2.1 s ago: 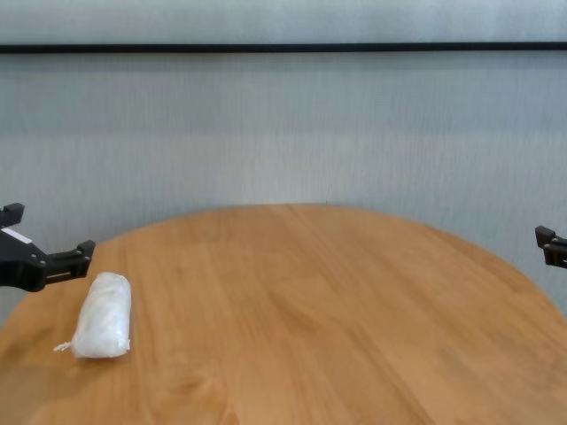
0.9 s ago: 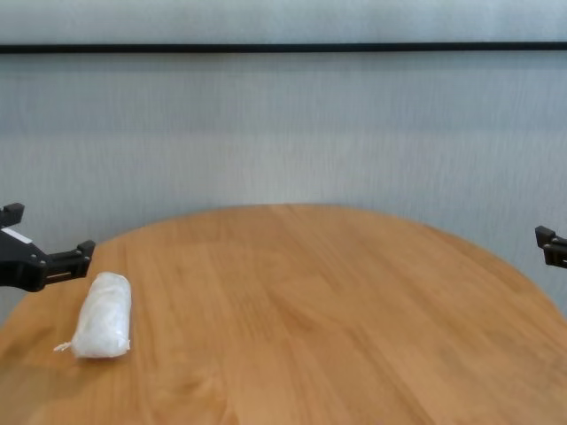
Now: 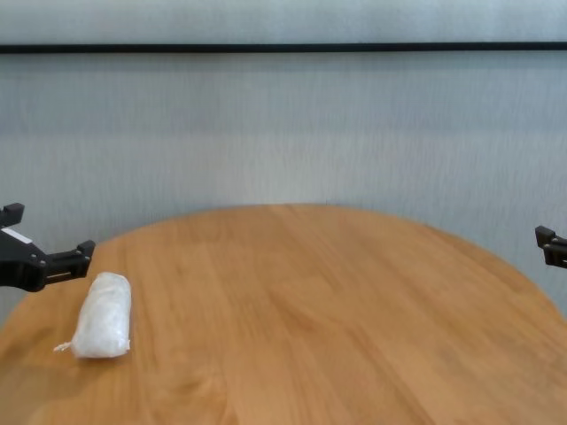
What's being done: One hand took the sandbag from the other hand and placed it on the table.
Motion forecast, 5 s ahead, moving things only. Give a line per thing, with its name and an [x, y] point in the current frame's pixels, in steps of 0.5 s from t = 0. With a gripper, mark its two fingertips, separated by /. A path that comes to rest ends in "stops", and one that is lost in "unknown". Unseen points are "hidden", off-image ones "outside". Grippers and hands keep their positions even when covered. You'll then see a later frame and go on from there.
robot's left gripper: [20, 197]/[86, 233] [17, 202]/[84, 237] [18, 220]/[86, 247] [35, 239]/[104, 256] [55, 258]/[124, 271] [67, 267]/[136, 278] [69, 280]/[138, 288] [67, 292]/[137, 302] [68, 302]/[138, 313] [69, 313]/[139, 323] [76, 317]/[144, 326]

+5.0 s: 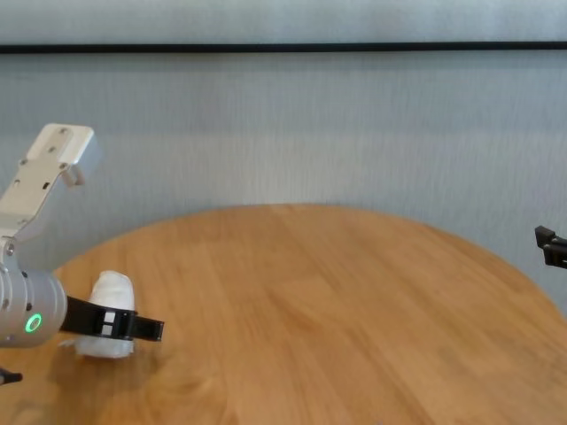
white plastic-wrapped sandbag: [107, 316] [109, 315] [112, 314] [121, 311] [121, 311] [121, 311] [121, 311] [121, 308] [133, 290] [151, 265] [165, 242]
robot's left gripper: [76, 317]/[144, 326] [80, 316]/[148, 324] [83, 316]/[144, 324] [90, 317]/[137, 323] [94, 318]/[134, 323] [94, 318]/[134, 323] [94, 318]/[134, 323] [94, 315]/[134, 320] [102, 301]/[141, 308] [120, 271]/[157, 283] [136, 243]/[173, 257]

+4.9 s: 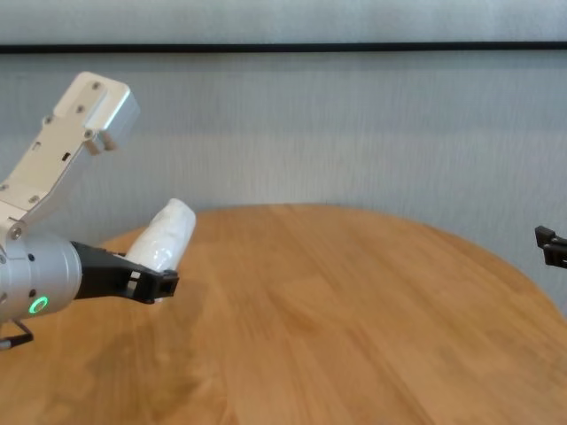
white plastic-wrapped sandbag: [159, 251] [185, 205] [218, 169] [266, 129] [303, 121] [328, 128] [352, 134] [365, 136] [368, 136] [372, 135] [373, 137]
robot's left gripper: [132, 249]/[169, 263] [159, 212]/[196, 225] [194, 173]/[231, 186] [234, 143]/[272, 156] [275, 134]/[313, 148] [311, 145]/[347, 160] [323, 149]/[358, 165] [326, 153]/[361, 170] [328, 158]/[363, 176] [337, 151]/[373, 169] [338, 149]/[374, 167]

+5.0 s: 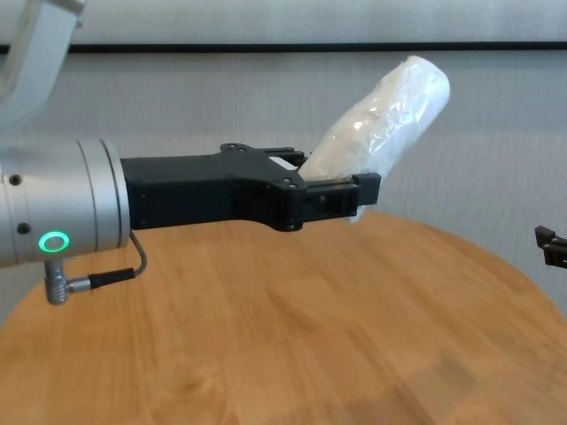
robot's right gripper: [533, 235]/outside [533, 235]/outside [526, 235]/outside [495, 226]/[558, 190] [461, 209]/[522, 169] [440, 203]/[496, 164] [442, 212]/[488, 176] [452, 197]/[489, 174] [441, 182]/[473, 176] [430, 175]/[456, 181] [459, 134]/[473, 160]

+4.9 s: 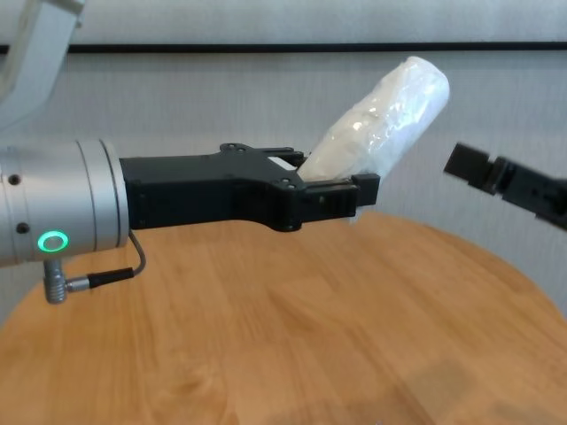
robot's right gripper: [452, 145]/[469, 166] [481, 88]/[482, 135] [476, 56]/[468, 118] [453, 46]/[445, 113] [429, 54]/[423, 123] [404, 65]/[401, 133] [388, 63]/[389, 129] [375, 62]/[378, 127] [368, 67]/[373, 126] [370, 75]/[373, 117] [373, 82]/[375, 110]

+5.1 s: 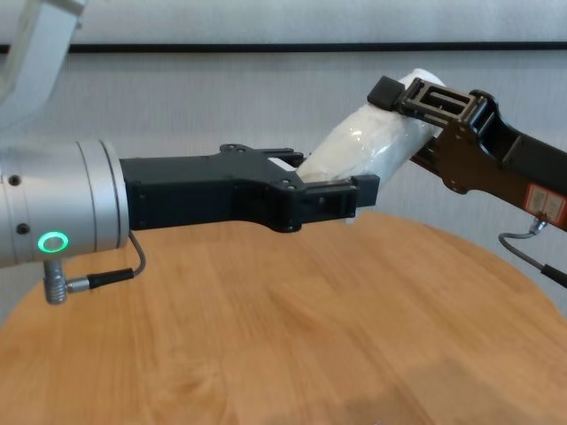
robot's left gripper: [338, 150]/[374, 168] [338, 149]/[374, 168] [338, 149]/[374, 168] [338, 149]/[374, 168] [338, 149]/[374, 168] [338, 149]/[374, 168] [338, 149]/[374, 168] [334, 148]/[379, 170] [327, 144]/[386, 174] [326, 144]/[388, 176] [330, 141]/[391, 174]

